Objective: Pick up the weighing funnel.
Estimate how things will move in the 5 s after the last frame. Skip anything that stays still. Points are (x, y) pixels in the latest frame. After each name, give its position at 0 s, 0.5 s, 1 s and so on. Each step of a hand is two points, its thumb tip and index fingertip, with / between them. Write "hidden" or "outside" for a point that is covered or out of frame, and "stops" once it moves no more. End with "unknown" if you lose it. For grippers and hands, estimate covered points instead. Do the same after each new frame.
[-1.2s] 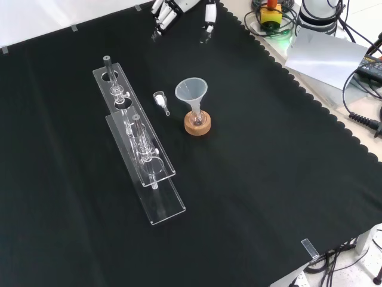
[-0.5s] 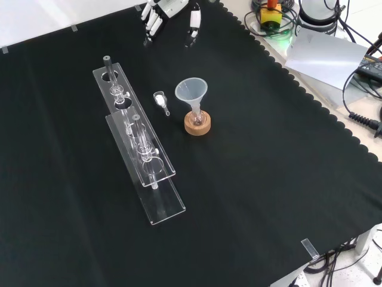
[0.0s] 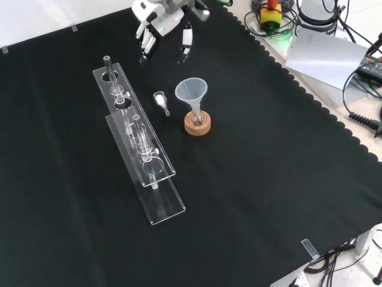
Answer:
white five-fingered robot hand: (180, 62)/(142, 62) (177, 74)/(141, 75) (173, 85)/(140, 87) (173, 91)/(142, 94) (174, 95)/(142, 97) (174, 96)/(143, 98) (173, 98)/(144, 99) (174, 100)/(145, 101) (174, 102)/(147, 102) (173, 102)/(150, 102) (171, 102)/(154, 102)

